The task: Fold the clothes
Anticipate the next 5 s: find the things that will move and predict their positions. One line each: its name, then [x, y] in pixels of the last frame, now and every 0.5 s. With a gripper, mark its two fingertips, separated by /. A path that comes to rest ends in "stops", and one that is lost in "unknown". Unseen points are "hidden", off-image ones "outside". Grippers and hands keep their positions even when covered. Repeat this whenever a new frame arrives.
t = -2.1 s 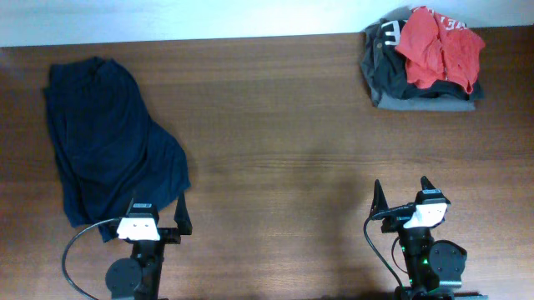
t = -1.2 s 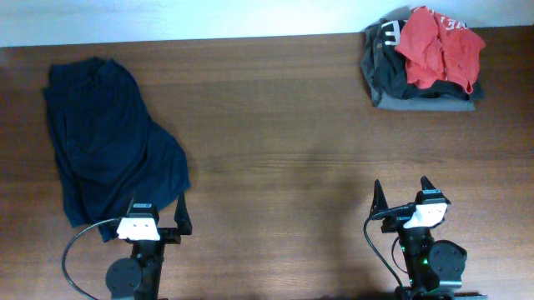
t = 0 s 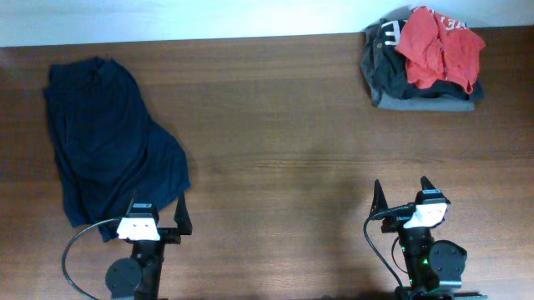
navy blue shorts: [112, 148] [112, 148] [112, 148] [112, 148] [112, 148] [112, 148] [112, 148] [119, 144] [146, 128] [173, 112] [221, 114]
robot's left gripper: [137, 190]/[182, 191] [138, 190]/[182, 191] [140, 189]/[184, 191] [131, 159]/[178, 161] [159, 116]/[196, 117] [112, 135]/[138, 124] [86, 168]/[104, 156] [84, 190]/[99, 178] [100, 183]/[100, 183] [161, 125]/[161, 125] [259, 96]/[260, 96]
robot's right gripper: [377, 182]/[421, 178] [375, 181]/[419, 175] [371, 181]/[415, 172] [379, 170]/[427, 157] [323, 123]/[347, 108] [233, 154]/[247, 146] [238, 159]/[265, 149] [252, 156]/[280, 146] [253, 156]/[281, 145] [302, 126]/[324, 126] [348, 123]/[371, 128]

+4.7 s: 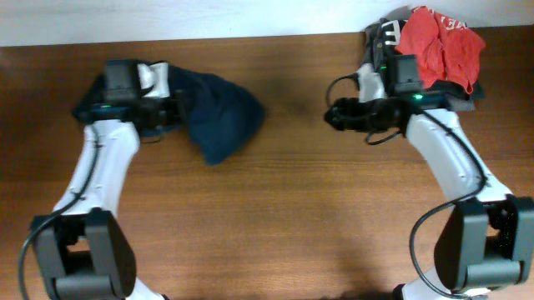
navy blue shorts: [182, 107] [241, 118] [260, 122] [260, 122] [260, 122] [260, 122] [258, 124] [245, 124] [239, 123] stops
robot's left gripper: [191, 106]/[191, 106] [262, 98]/[274, 100] [171, 66]/[192, 66] [184, 96]/[201, 95] [164, 130]/[181, 129] [168, 135]/[187, 138] [180, 147]/[180, 147] [184, 87]/[184, 87] [192, 65]/[192, 65] stops
robot's right gripper: [327, 117]/[350, 120] [347, 123]/[371, 128] [342, 123]/[365, 127] [333, 127]/[357, 129] [333, 128]/[357, 129] [333, 128]/[357, 130] [333, 130]/[358, 132] [334, 135]/[358, 135] [309, 145]/[336, 141] [327, 152]/[353, 157] [319, 150]/[340, 156]

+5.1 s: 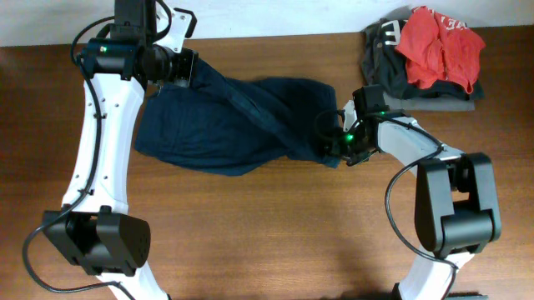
navy blue shorts: [236, 122] [239, 124] [268, 122] [268, 211] [278, 173] [253, 140] [246, 133] stops
robot's left gripper: [192, 65]/[192, 65] [184, 66]/[184, 66] [128, 59]/[128, 59] [75, 180]/[75, 180] [127, 100]/[127, 100] [161, 57]/[161, 57] [152, 37]/[181, 39] [136, 59]/[177, 59] [130, 86]/[175, 85] stops
robot's right gripper: [322, 152]/[334, 156] [367, 129]/[367, 129] [447, 99]/[447, 99] [491, 187]/[491, 187] [457, 122]/[457, 122] [380, 70]/[380, 70] [338, 40]/[363, 39] [349, 60]/[382, 63] [355, 57]/[392, 60] [322, 91]/[343, 87] [326, 98]/[326, 98]

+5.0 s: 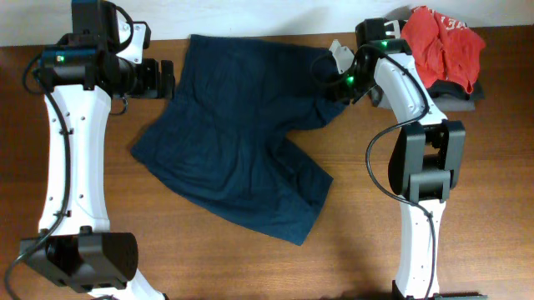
navy blue shorts: [246, 133] [249, 143] [249, 143] [249, 143] [249, 143] [249, 143] [249, 143] [249, 143] [255, 143] [265, 142] [275, 142]
robot's left gripper: [130, 83]/[175, 83] [131, 88]/[176, 88] [131, 89]/[176, 88] [131, 87]/[175, 86] [134, 89]/[177, 88] [141, 97]/[182, 96] [132, 87]/[177, 92] [128, 87]/[175, 93] [149, 92]/[188, 96] [147, 93]/[187, 98] [150, 109]/[189, 113]
robot's right gripper: [326, 98]/[326, 98] [345, 132]/[366, 134] [353, 101]/[357, 102] [321, 96]/[321, 96] [319, 74]/[319, 74] [328, 62]/[340, 64] [323, 52]/[344, 51] [336, 161]/[361, 159] [312, 197]/[332, 192] [316, 197]/[316, 197] [362, 149]/[363, 149]

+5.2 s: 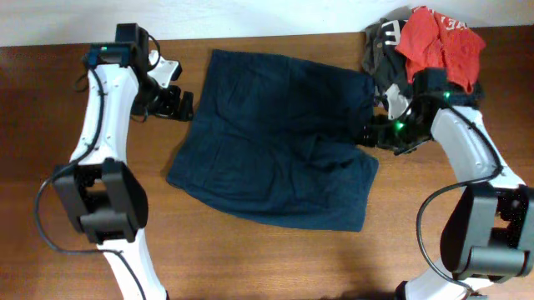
navy blue shorts: [279, 142] [279, 142] [273, 140] [257, 137] [244, 129] stops
robot's left gripper: [158, 112]/[194, 116] [198, 102]/[216, 106] [211, 108]/[211, 108] [185, 113]/[185, 113] [154, 129]/[178, 119] [125, 110]/[158, 101] [150, 147]/[185, 143] [164, 197]/[187, 178] [171, 216]/[176, 190] [165, 214]/[169, 187] [163, 219]/[168, 187]
robot's right gripper: [356, 139]/[377, 144] [362, 128]/[382, 132] [364, 129]/[385, 133] [361, 128]/[382, 131] [350, 122]/[375, 124] [371, 125]/[409, 128] [361, 163]/[398, 169] [330, 160]/[354, 170] [325, 174]/[339, 190] [319, 184]/[335, 201] [318, 187]/[334, 204]

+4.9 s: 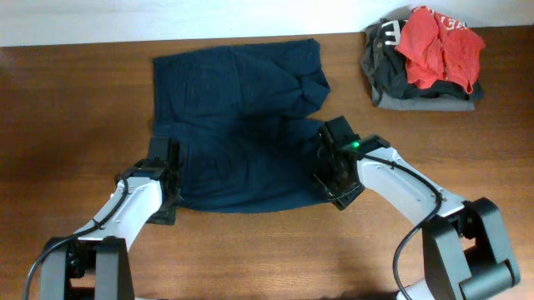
navy blue shorts: [244, 129] [243, 129] [244, 130] [252, 133] [252, 133] [252, 133] [252, 133] [252, 133] [252, 134] [252, 143] [255, 165]
robot's left gripper: [163, 217]/[168, 186] [165, 205]/[165, 205] [164, 206]/[164, 206] [152, 199]/[155, 189] [191, 206]/[196, 196] [197, 217]/[205, 201] [192, 219]/[202, 200] [182, 228]/[194, 207] [188, 219]/[195, 208] [180, 216]/[180, 215] [162, 221]/[162, 221]
robot's right gripper: [318, 185]/[334, 202] [323, 201]/[323, 201] [341, 191]/[341, 191] [359, 174]/[359, 175] [359, 174]/[359, 175] [359, 175]/[359, 175] [359, 175]/[359, 175] [359, 174]/[359, 174] [359, 175]/[359, 175] [362, 188]/[362, 189] [382, 218]/[382, 218]

